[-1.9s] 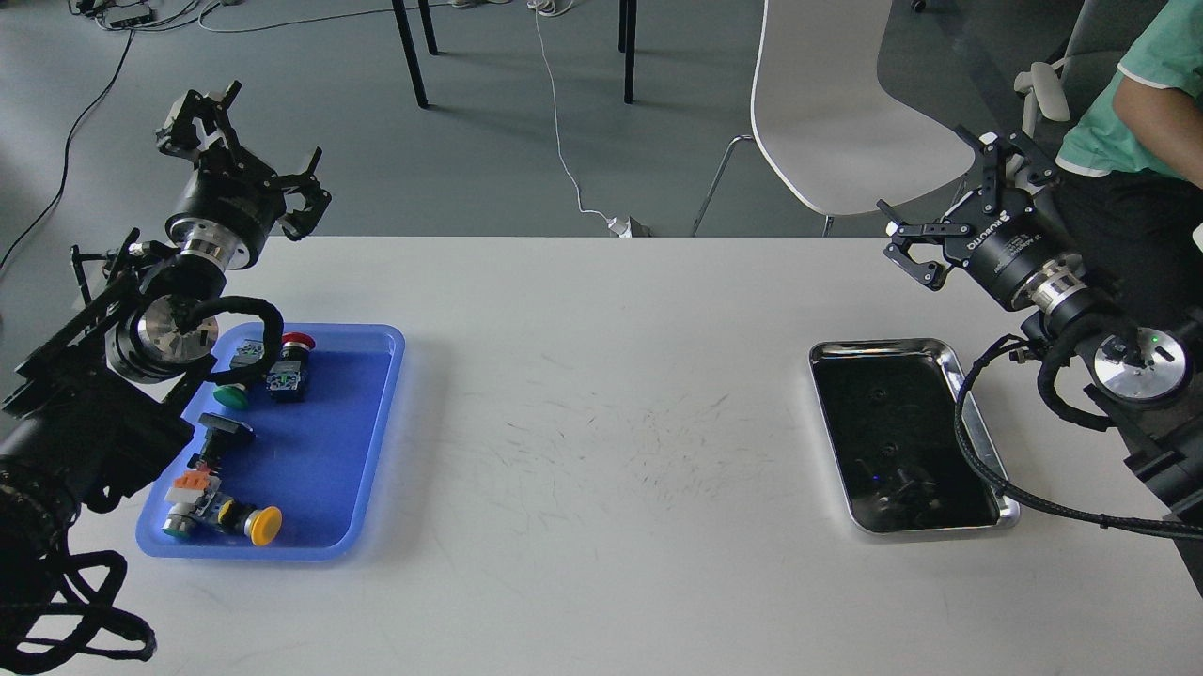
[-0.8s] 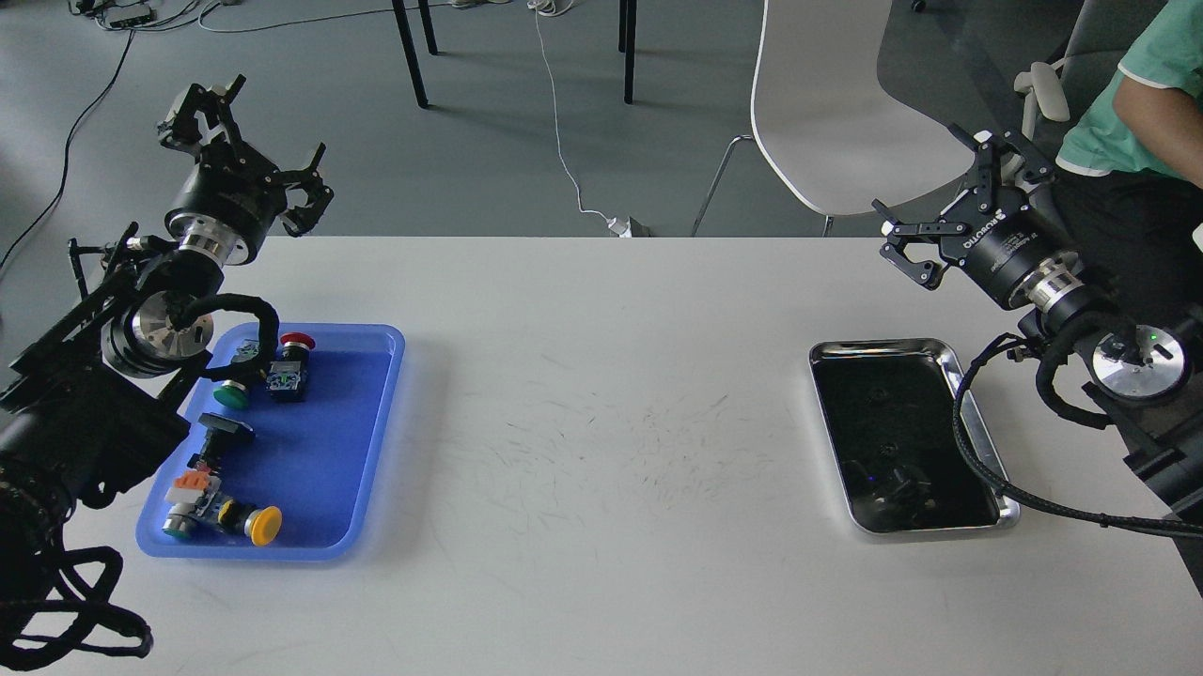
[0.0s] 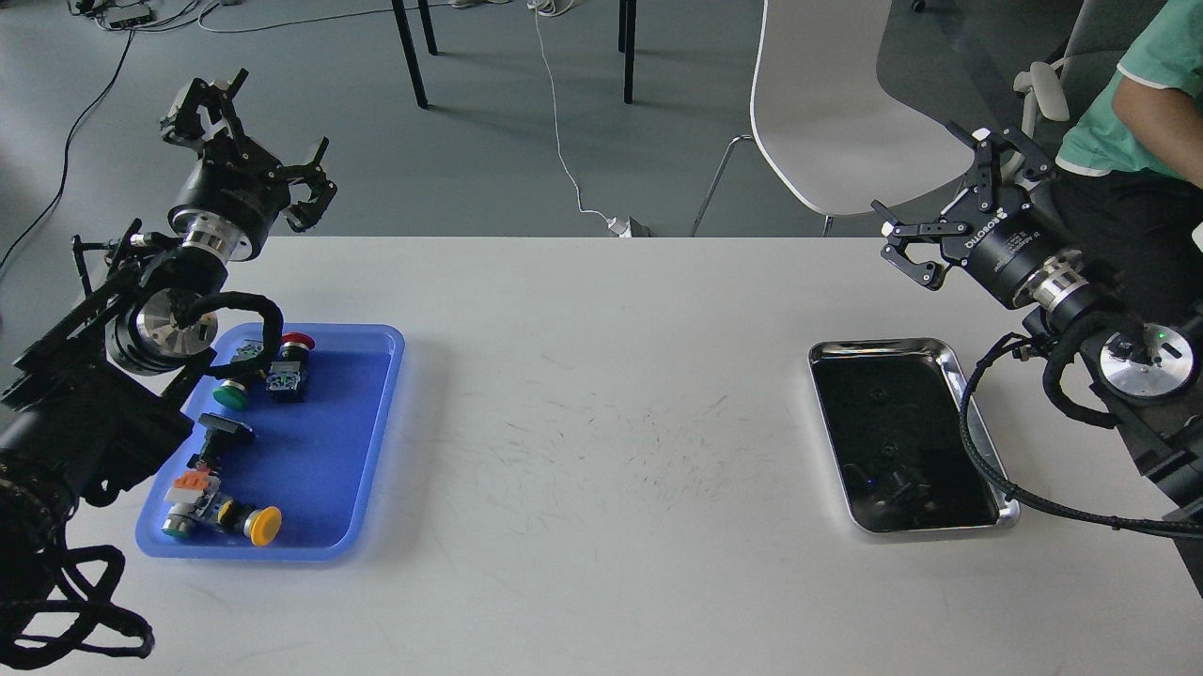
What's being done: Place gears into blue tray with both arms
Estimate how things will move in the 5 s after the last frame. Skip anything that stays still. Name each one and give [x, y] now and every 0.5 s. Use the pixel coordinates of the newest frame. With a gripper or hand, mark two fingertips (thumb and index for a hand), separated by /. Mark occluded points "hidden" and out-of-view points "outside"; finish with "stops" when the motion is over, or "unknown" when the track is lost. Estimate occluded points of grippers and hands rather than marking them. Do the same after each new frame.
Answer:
robot's right gripper: [948, 128]/[879, 198] [949, 130]/[881, 201] [872, 147]/[869, 228] [825, 233]/[878, 272] [831, 242]/[886, 280] [855, 303]/[923, 313] [849, 344]/[917, 342] [840, 377]/[903, 369] [853, 391]/[905, 382] [871, 398]/[895, 394] [883, 396]/[887, 395]

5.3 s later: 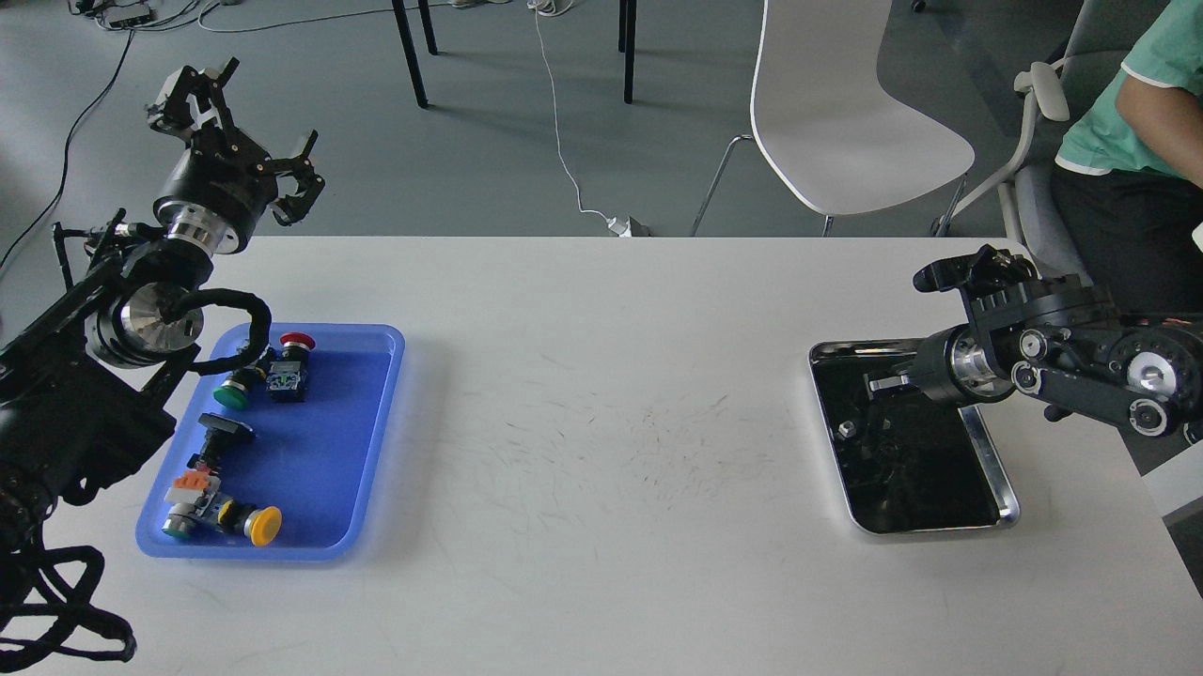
small black gear: [870, 389] [735, 359] [589, 370] [551, 387] [543, 411] [540, 445] [544, 449] stops
robot's left gripper: [230, 69]/[306, 133] [227, 66]/[303, 129] [224, 62]/[301, 126] [224, 59]/[301, 124] [209, 54]/[287, 119] [208, 53]/[287, 118] [206, 54]/[285, 119] [212, 58]/[286, 126] [291, 27]/[337, 111] [498, 212]/[468, 249] [561, 429]/[514, 378]
robot's right gripper: [879, 388]/[882, 388] [755, 339]/[757, 339] [563, 381]/[565, 381] [575, 378]/[577, 378] [535, 417]/[537, 418] [541, 447]/[549, 450] [526, 435]/[581, 455] [479, 301]/[530, 345] [862, 99]/[832, 181] [1017, 142]/[956, 215] [1009, 154]/[951, 227]

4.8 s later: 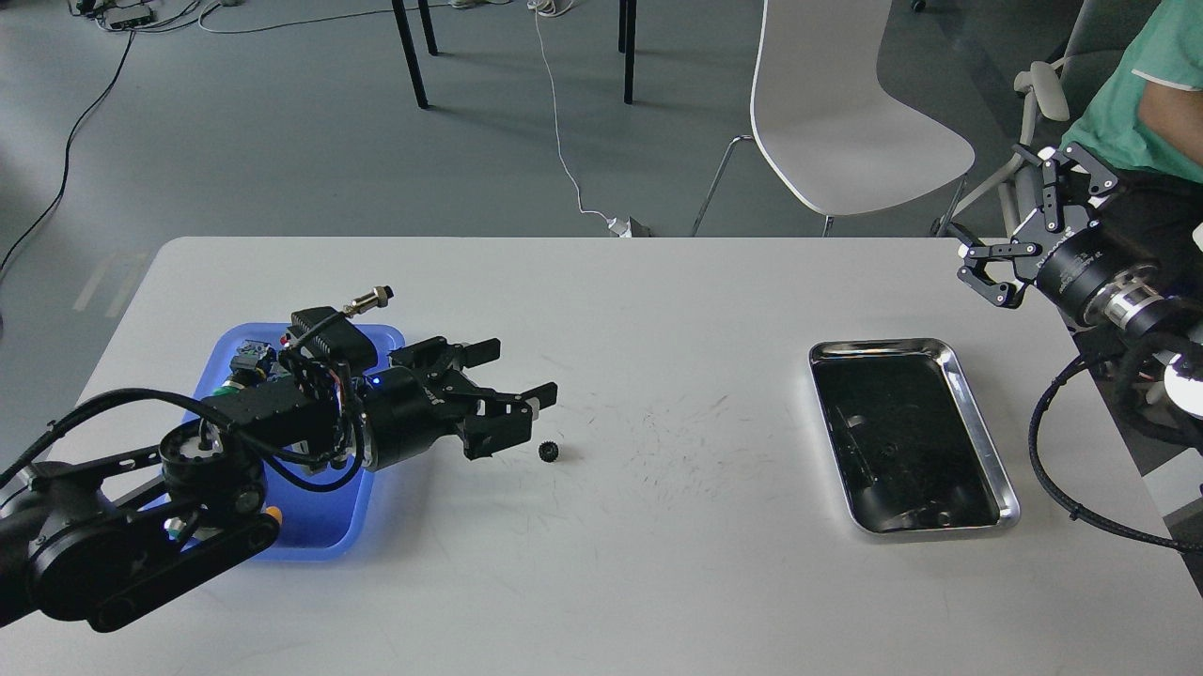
small black gear: [549, 451] [549, 451] [549, 451] [549, 451] [534, 431] [450, 353] [343, 389] [319, 411] [320, 430] stops
hand on the left: outside outside outside outside outside outside outside outside outside [1153, 124]/[1133, 143] [1075, 111]/[1039, 127]
robot's left gripper: [553, 386]/[501, 350] [574, 443]/[529, 395] [566, 463]/[532, 427] [560, 464]/[551, 454] [546, 450]/[542, 447] [450, 335]/[446, 330] [341, 389]/[336, 386] [318, 414]/[305, 409] [329, 417]/[271, 398] [269, 148]/[224, 176] [241, 54]/[281, 134]
robot's right gripper: [1016, 147]/[955, 220] [997, 164]/[942, 236] [992, 167]/[940, 240] [977, 176]/[927, 249] [976, 171]/[926, 244] [971, 172]/[923, 245] [969, 186]/[924, 259] [974, 186]/[928, 259] [972, 179]/[926, 252] [967, 154]/[918, 230] [985, 105]/[926, 185]

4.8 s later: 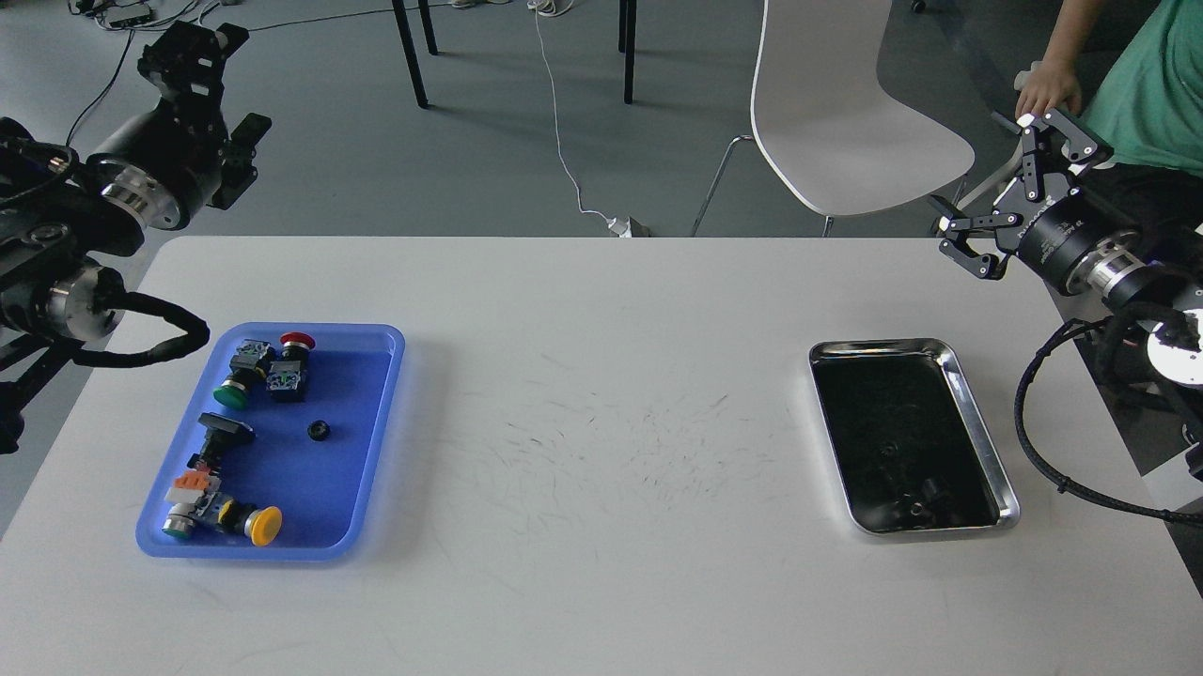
small black gear: [889, 449] [889, 449] [889, 449] [889, 449] [889, 449] hidden hidden [883, 451] [879, 423] [745, 395] [566, 430]
robot's left gripper: [227, 34]/[249, 115] [254, 49]/[311, 126] [277, 69]/[330, 146] [275, 77]/[327, 153] [272, 78]/[324, 154] [268, 76]/[320, 152] [266, 76]/[318, 152] [267, 76]/[319, 152] [267, 75]/[318, 151] stops
robot's right gripper: [993, 118]/[934, 195] [943, 92]/[912, 181] [876, 321]/[945, 321] [872, 420]/[940, 402] [874, 440]/[940, 423] [868, 451]/[929, 433] [865, 453]/[915, 437] [884, 446]/[895, 442] [883, 425]/[885, 424] [802, 372]/[803, 371] [566, 416]/[567, 416]

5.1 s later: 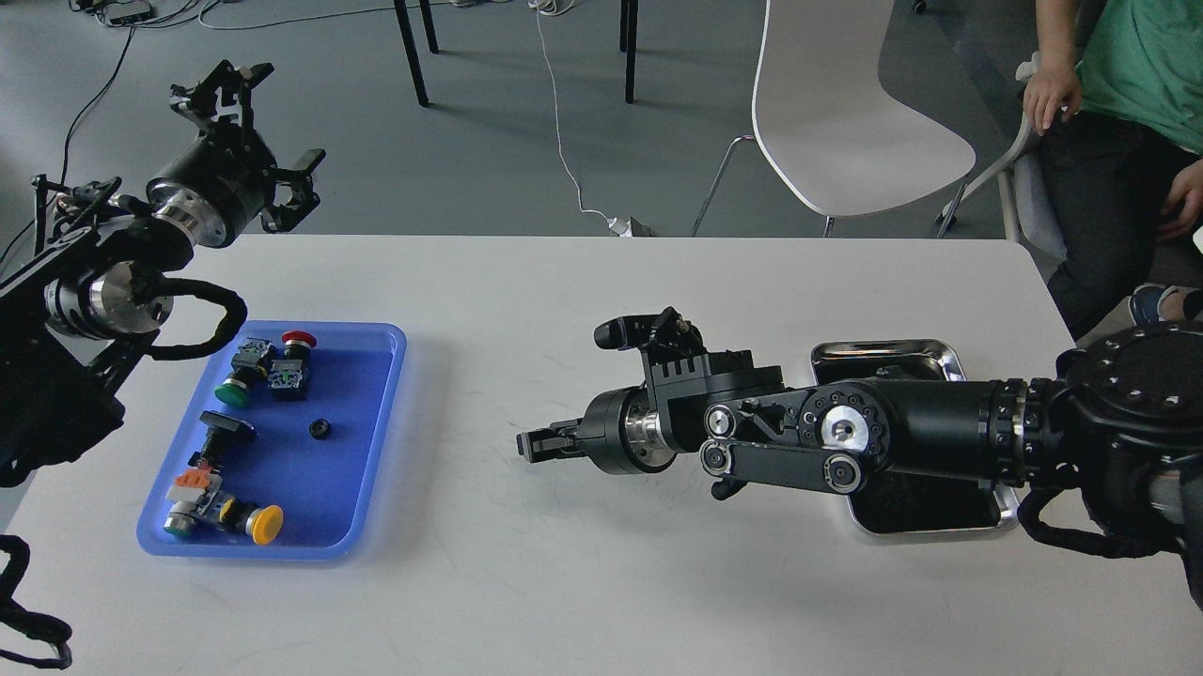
small black gear: [524, 447] [566, 413] [541, 443] [533, 448] [532, 447] [532, 447] [532, 447] hidden [532, 447] [532, 447] [493, 416]
hand on the left: [1073, 113]/[1047, 130] [1071, 113]/[1045, 128] [1071, 113]/[1045, 128] [1071, 113]/[1045, 128] [1073, 113]/[1047, 130] [1072, 113]/[1046, 130] [1072, 113]/[1045, 130] [1071, 113]/[1045, 130] [1076, 114]/[1050, 132] [1102, 122]/[1077, 145] [1201, 173]/[1194, 190]
robot's left gripper: [260, 73]/[312, 150] [266, 73]/[317, 150] [267, 73]/[319, 149] [266, 72]/[318, 148] [259, 72]/[311, 149] [362, 61]/[393, 143] [568, 228]/[519, 257] [596, 432]/[548, 374] [571, 465]/[531, 420] [538, 457]/[524, 442] [517, 440]/[513, 436]
robot's right gripper: [534, 439]/[535, 439] [567, 408]/[569, 408] [525, 430]/[549, 435] [513, 431]/[566, 442] [502, 283]/[553, 320] [916, 103]/[913, 179] [1150, 114]/[1075, 188] [1031, 160]/[964, 224] [1019, 177]/[954, 241] stops

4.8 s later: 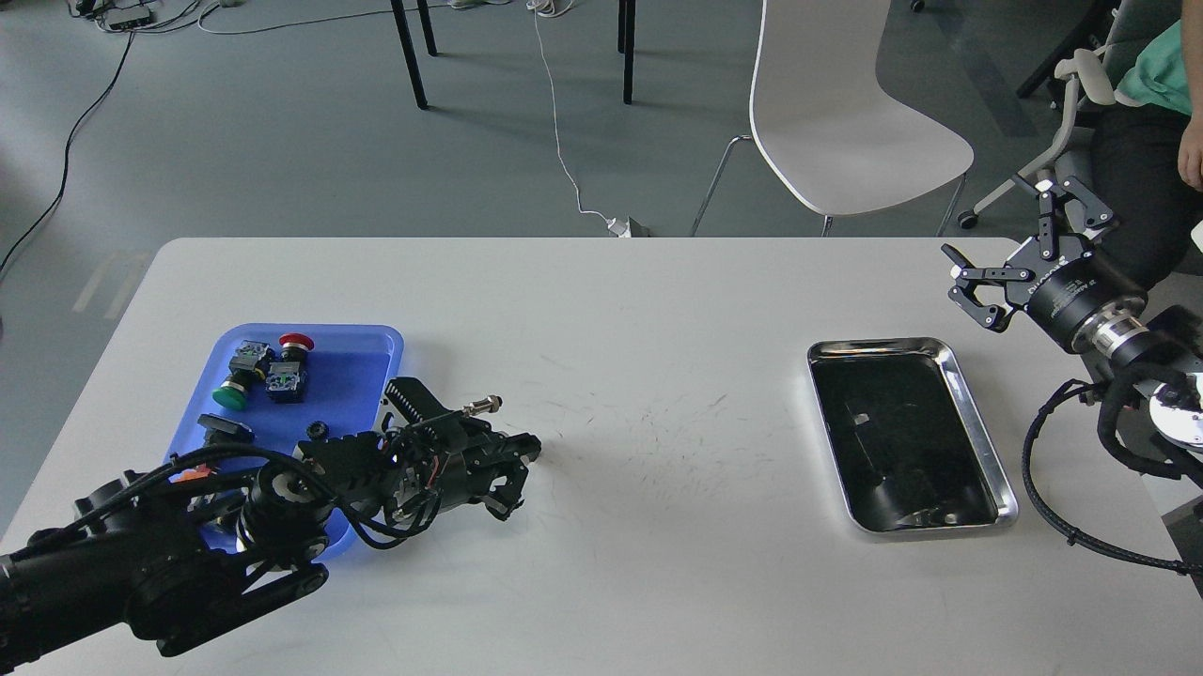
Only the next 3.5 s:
small black gear: [528, 447] [414, 346] [374, 380] [346, 436] [336, 464] stops
robot's left gripper: [528, 455]/[524, 451] [403, 334]/[399, 331] [298, 389]/[293, 390] [300, 455]/[290, 456] [306, 451]/[269, 458] [284, 297]/[234, 320] [267, 103]/[277, 174] [269, 113]/[324, 178]
robot's right gripper: [1014, 179]/[949, 242] [1015, 175]/[951, 239] [1016, 170]/[952, 234] [1018, 168]/[953, 233] [1014, 170]/[950, 235] [1011, 148]/[944, 215] [1010, 93]/[936, 164] [1007, 93]/[931, 167]

